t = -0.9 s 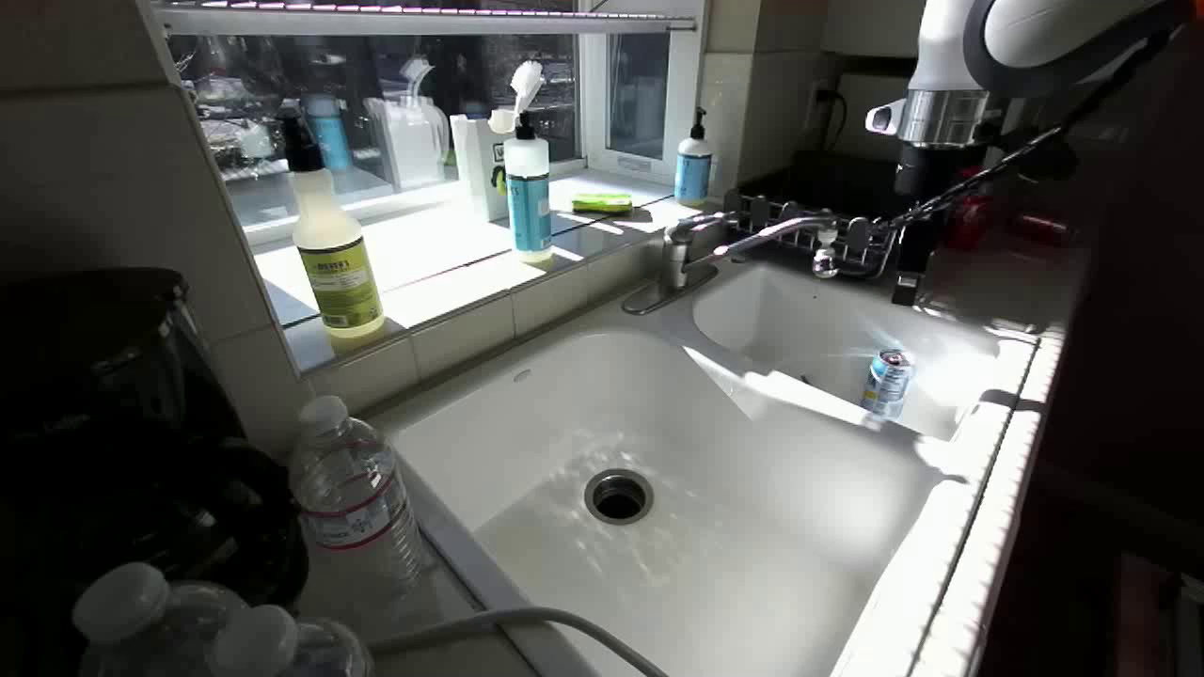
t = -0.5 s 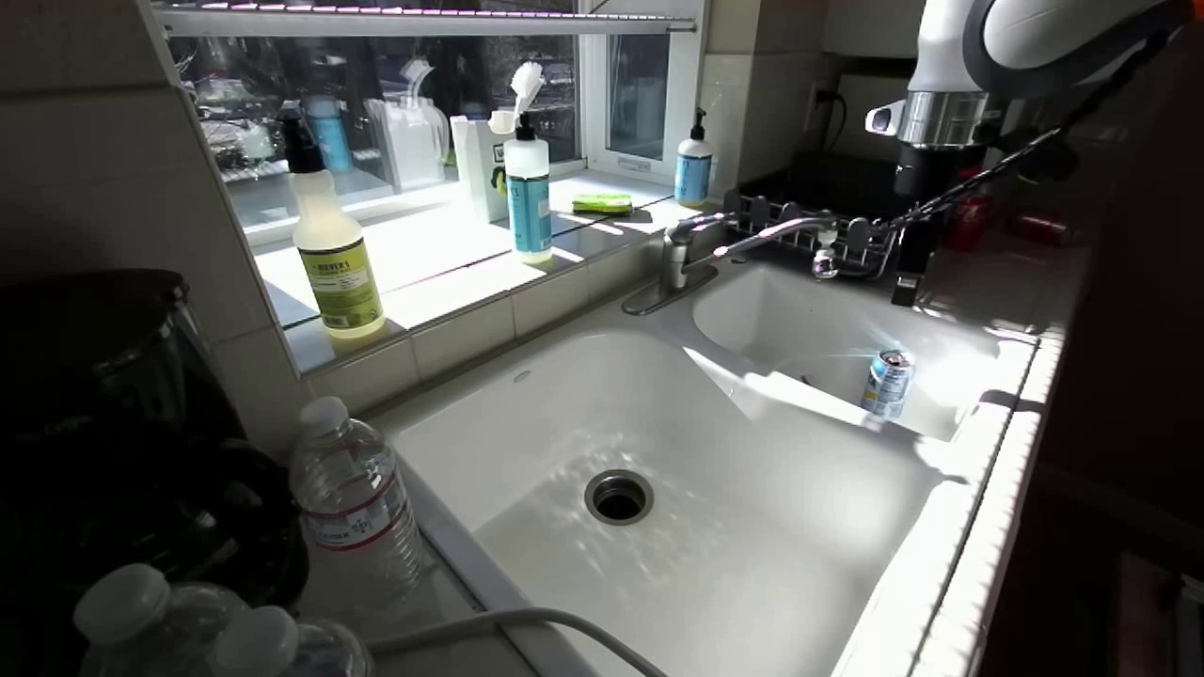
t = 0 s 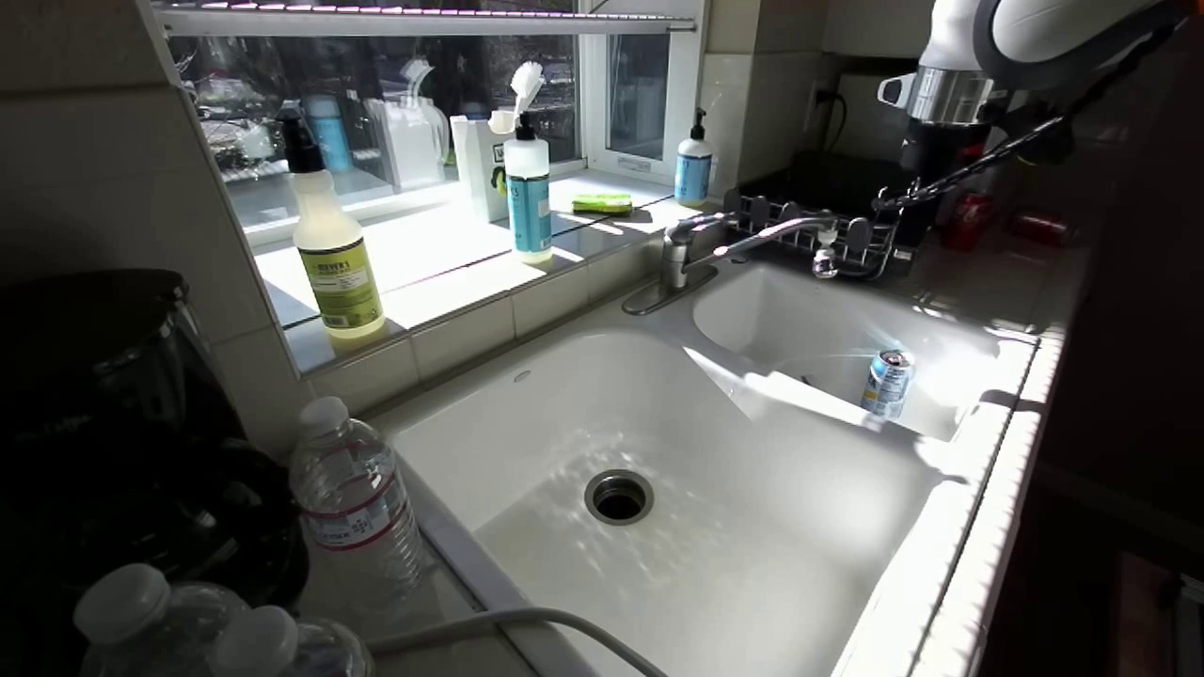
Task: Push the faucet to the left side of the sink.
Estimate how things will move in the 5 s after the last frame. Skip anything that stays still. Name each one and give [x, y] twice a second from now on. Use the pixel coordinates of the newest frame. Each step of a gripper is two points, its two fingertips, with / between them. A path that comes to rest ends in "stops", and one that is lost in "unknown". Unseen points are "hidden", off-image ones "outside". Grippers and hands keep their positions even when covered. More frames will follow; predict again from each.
chrome faucet spout: [758, 244] [758, 244] [758, 244] [758, 244] [758, 244] [758, 244] [758, 244] [757, 244] [754, 246] [745, 249] [732, 253]
gripper: [911, 244]/[898, 274] [897, 188]/[877, 215] [857, 196]/[835, 218] [828, 204]/[805, 223] [815, 213]/[791, 231] [812, 224]/[787, 240] [815, 234]/[790, 248] [815, 235]/[788, 249] [802, 244]/[774, 258] [786, 257]/[751, 268] [767, 264]/[727, 276]

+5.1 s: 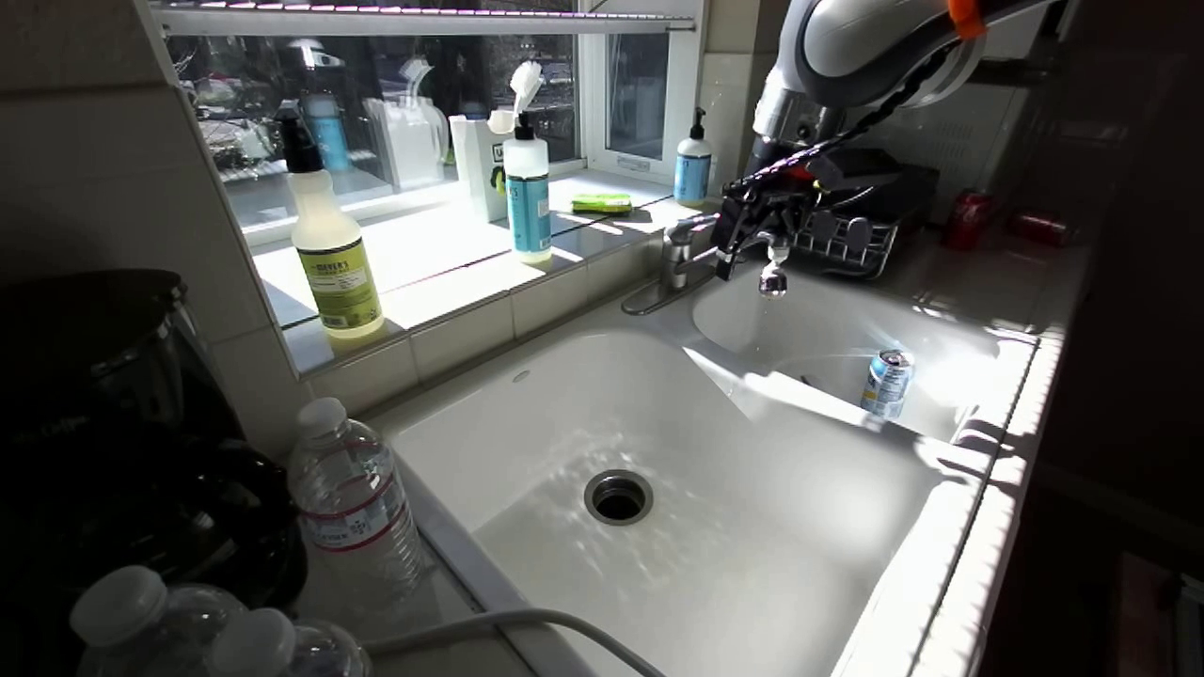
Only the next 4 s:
chrome faucet spout: [730, 254] [716, 256] [702, 258] stops
gripper: [764, 266]/[723, 278] [740, 271]/[696, 282] [719, 271]/[673, 282] [712, 269]/[666, 280] [731, 235]/[685, 246] [770, 187]/[728, 203] [824, 147]/[782, 168] [865, 123]/[820, 143] [869, 123]/[823, 143]

